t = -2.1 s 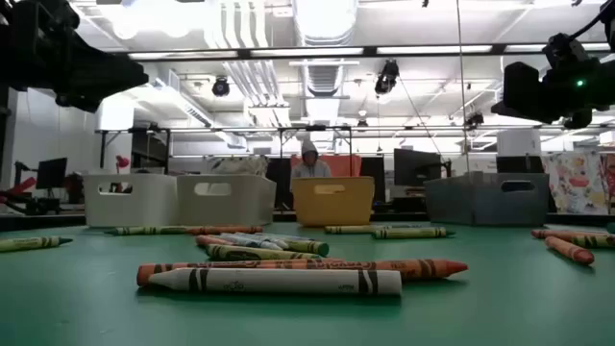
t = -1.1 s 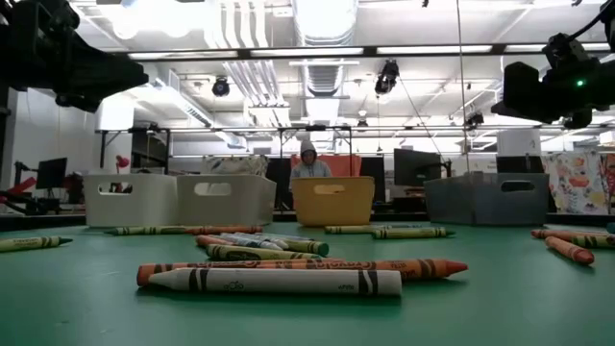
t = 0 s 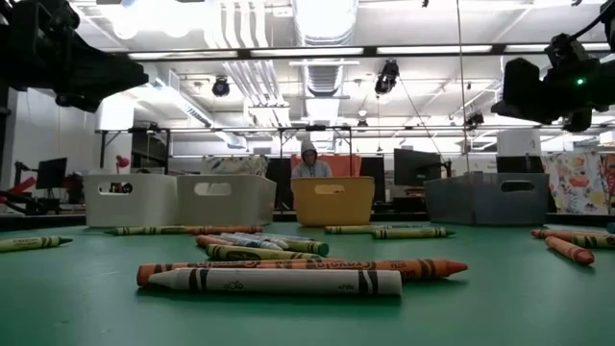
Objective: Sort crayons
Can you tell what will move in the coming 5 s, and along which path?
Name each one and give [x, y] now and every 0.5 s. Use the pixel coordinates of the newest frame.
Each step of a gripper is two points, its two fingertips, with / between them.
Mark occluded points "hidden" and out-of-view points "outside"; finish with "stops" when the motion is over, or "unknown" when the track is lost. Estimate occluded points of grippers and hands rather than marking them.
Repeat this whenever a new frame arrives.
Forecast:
robot's left gripper: [146, 77]/[142, 71] [134, 0]/outside [152, 1]/outside [163, 34]/[158, 18] [174, 32]/[169, 14] [211, 5]/outside [219, 31]/[220, 19] [218, 35]/[220, 24] stops
robot's right gripper: [489, 118]/[494, 119] [463, 89]/[463, 96] [443, 118]/[446, 123] [442, 159]/[443, 159] [417, 171]/[416, 170] [406, 170]/[404, 171] [393, 190]/[390, 191] [426, 229]/[422, 228] [416, 210]/[410, 209] [423, 233]/[415, 230] [420, 246]/[420, 246]

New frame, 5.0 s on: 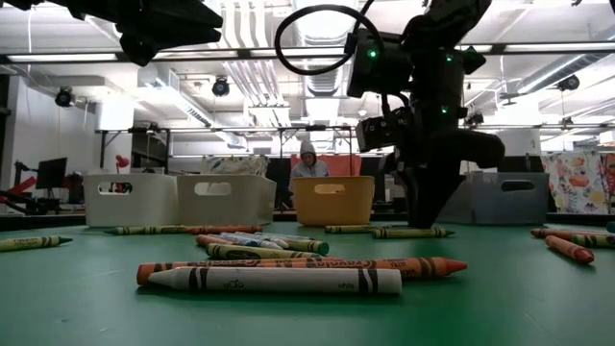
blue crayon: [402, 226] [381, 191] [325, 133] [340, 147] [337, 150] [320, 151] [325, 171] hidden hidden hidden hidden
robot's left gripper: [218, 35]/[220, 25] [216, 20]/[217, 9] [209, 22]/[212, 18] [214, 46]/[220, 39] [224, 37]/[227, 28] [222, 42]/[224, 32] [206, 23]/[206, 13] [198, 23]/[199, 14] stops
robot's right gripper: [420, 246]/[420, 246] [391, 189]/[391, 189] [331, 137]/[331, 137] [352, 147]/[352, 147] [349, 147]/[349, 147] [324, 150]/[325, 150] [328, 175]/[328, 175] [348, 182]/[348, 181] [343, 196]/[343, 196] [342, 203]/[343, 203] [343, 200]/[344, 197]

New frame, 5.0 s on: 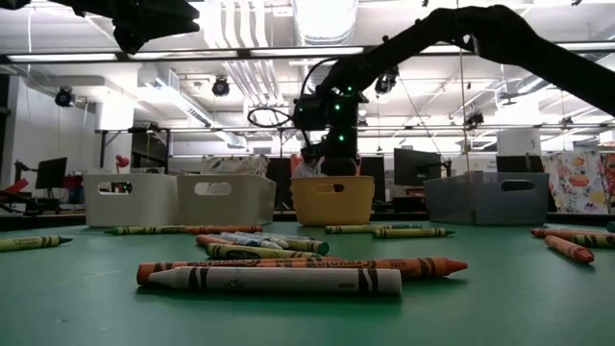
green crayon: [26, 244] [26, 244] [26, 244] [26, 244] [26, 244] [26, 244] [27, 244] [41, 224] [96, 128] [174, 131] [230, 146]
robot's left gripper: [198, 26]/[199, 18] [204, 29]/[204, 16] [183, 53]/[184, 36] [63, 111]/[69, 98] [24, 187]/[38, 182] [18, 232]/[29, 239] [21, 245]/[29, 251] [30, 234]/[30, 235] [126, 126]/[126, 126] [199, 124]/[199, 124] [242, 145]/[242, 145]
robot's right gripper: [343, 200]/[344, 197] [334, 137]/[335, 138] [340, 70]/[340, 75] [357, 61]/[355, 66] [356, 69]/[354, 73] [355, 68]/[353, 72] [353, 67]/[352, 72] [354, 68]/[352, 72] [359, 71]/[358, 76] [385, 97]/[383, 101] [388, 103]/[386, 107]

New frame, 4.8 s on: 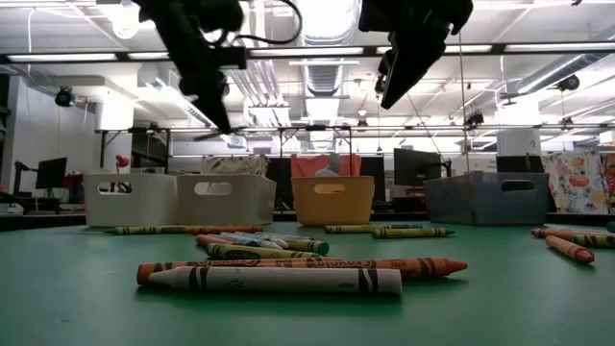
green crayon: [220, 133] [245, 167] hidden hidden hidden hidden hidden hidden hidden hidden hidden
robot's left gripper: [228, 133]/[228, 133] [248, 165]/[248, 165] [244, 190]/[244, 190] [242, 204]/[242, 204] [240, 215]/[240, 215] [243, 215]/[242, 216] [251, 171]/[251, 170] [263, 98]/[263, 95] [263, 41]/[262, 35] [269, 39]/[268, 33] [271, 31]/[270, 25]
robot's right gripper: [389, 103]/[387, 107] [388, 103]/[386, 106] [386, 102]/[384, 106] [380, 99]/[378, 103] [380, 99]/[378, 103] [378, 98]/[376, 102] [389, 100]/[391, 106] [475, 130]/[479, 134] [569, 158]/[573, 159] [596, 207]/[604, 206] [571, 223]/[579, 222]

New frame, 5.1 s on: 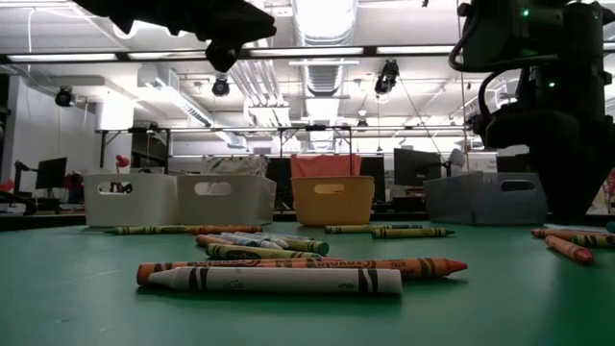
white crayon: [586, 230] [586, 230] [587, 230] [579, 220] [530, 176] [475, 148] [466, 152] [482, 175] hidden hidden hidden
robot's left gripper: [272, 29]/[271, 23] [272, 28]/[271, 22] [272, 28]/[271, 22] [273, 25]/[272, 19] [274, 21]/[273, 15] [274, 22]/[273, 16] [274, 23]/[272, 17] [273, 25]/[272, 19] [273, 25]/[272, 19] [270, 35]/[269, 29] [176, 139]/[178, 133]
robot's right gripper: [570, 225]/[578, 224] [567, 233]/[574, 231] [568, 237]/[569, 237] [563, 227]/[564, 226] [461, 149]/[461, 149] [411, 117]/[411, 117] [442, 148]/[442, 148] [468, 179]/[468, 179] [468, 187]/[471, 186] [455, 175]/[463, 173] [420, 120]/[427, 121]

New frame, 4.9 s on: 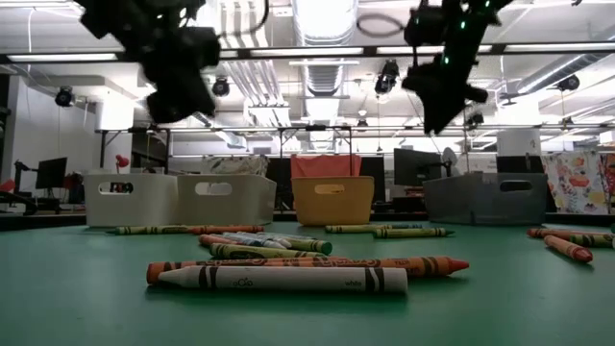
white crayon: hidden hidden hidden hidden hidden hidden [141, 100] [237, 23] [266, 8] [265, 19] [257, 17]
robot's left gripper: [204, 120]/[205, 114] [76, 153]/[79, 149] outside outside outside outside [131, 127]/[131, 127] outside outside outside outside
robot's right gripper: [425, 129]/[433, 130] [399, 96]/[405, 99] [383, 78]/[388, 83] [383, 79]/[388, 84] [381, 76]/[387, 82] [382, 76]/[387, 82] [378, 93]/[382, 99] [329, 36]/[330, 46] [290, 28]/[290, 44] [246, 18]/[248, 35] [246, 21]/[247, 27]

